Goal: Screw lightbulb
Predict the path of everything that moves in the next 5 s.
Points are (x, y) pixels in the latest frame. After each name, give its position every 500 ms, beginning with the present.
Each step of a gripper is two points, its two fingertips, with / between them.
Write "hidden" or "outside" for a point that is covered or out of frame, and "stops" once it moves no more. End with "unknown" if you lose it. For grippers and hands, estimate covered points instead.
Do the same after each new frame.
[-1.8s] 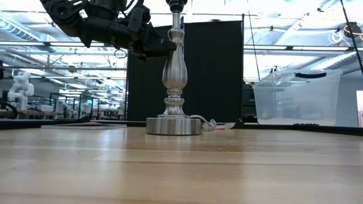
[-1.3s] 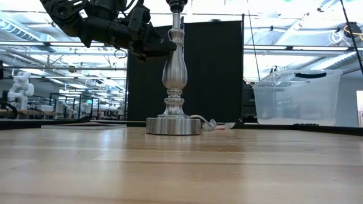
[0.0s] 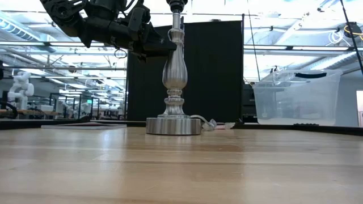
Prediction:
robot's left gripper: (175, 50)/(176, 46) (175, 50)/(176, 46) (175, 51)/(176, 46) (173, 51)/(175, 42) (145, 1)/outside outside outside outside outside outside outside
robot's right gripper: outside outside outside (241, 2)/(241, 2) (244, 11)/(244, 11) outside outside outside outside outside outside

